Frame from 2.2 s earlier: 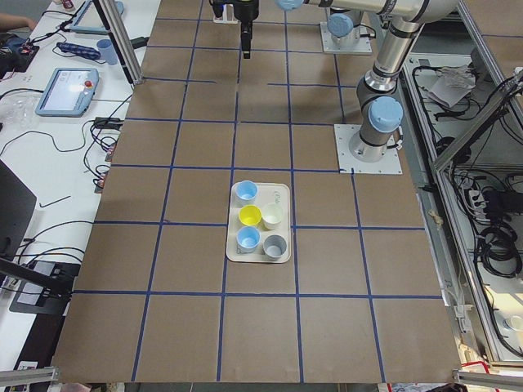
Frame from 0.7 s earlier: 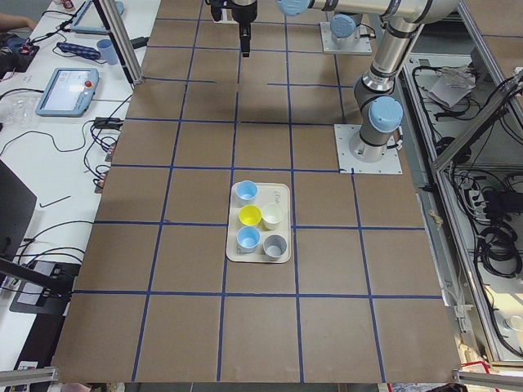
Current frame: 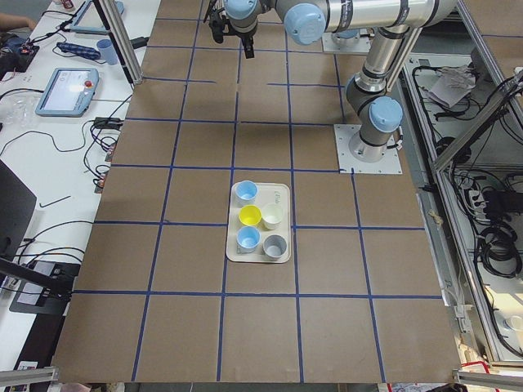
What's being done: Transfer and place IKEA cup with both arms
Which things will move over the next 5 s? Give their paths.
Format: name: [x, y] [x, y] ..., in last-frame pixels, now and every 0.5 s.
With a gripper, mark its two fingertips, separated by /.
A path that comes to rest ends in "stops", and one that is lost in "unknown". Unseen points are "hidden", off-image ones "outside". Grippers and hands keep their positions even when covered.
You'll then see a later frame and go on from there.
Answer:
black two-finger gripper: [251, 58]/[247, 54] [252, 34]/[245, 32] [252, 10]/[243, 10] outside outside outside outside outside outside outside [272, 79]/[268, 77]

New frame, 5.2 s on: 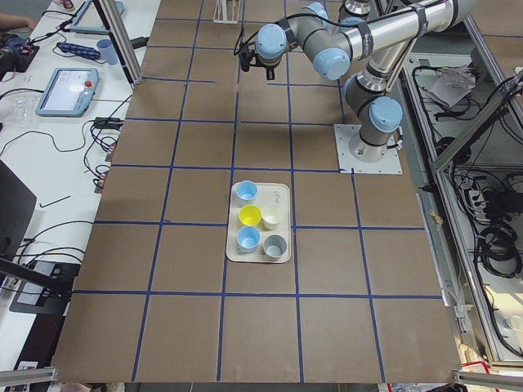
pink cup: hidden hidden [275, 157] [275, 174] [275, 187] stops
black two-finger gripper: [272, 79]/[268, 77] [272, 125]/[270, 117] [271, 168]/[270, 156] [269, 186]/[270, 174] [266, 201]/[269, 187] [266, 204]/[268, 190] [264, 205]/[267, 190] [263, 205]/[265, 190] [259, 201]/[262, 186] [248, 167]/[250, 156] [243, 113]/[244, 104]

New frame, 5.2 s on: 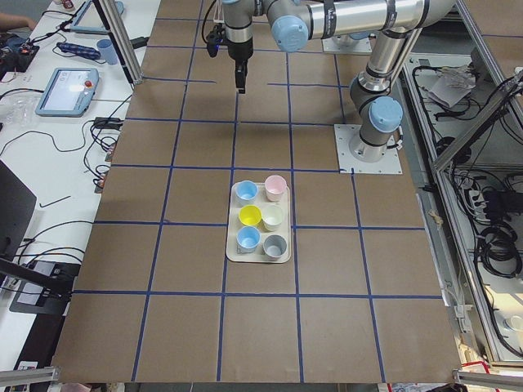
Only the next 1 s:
black two-finger gripper: [241, 93]/[241, 85] [245, 85]/[245, 77] [248, 76]/[248, 69]

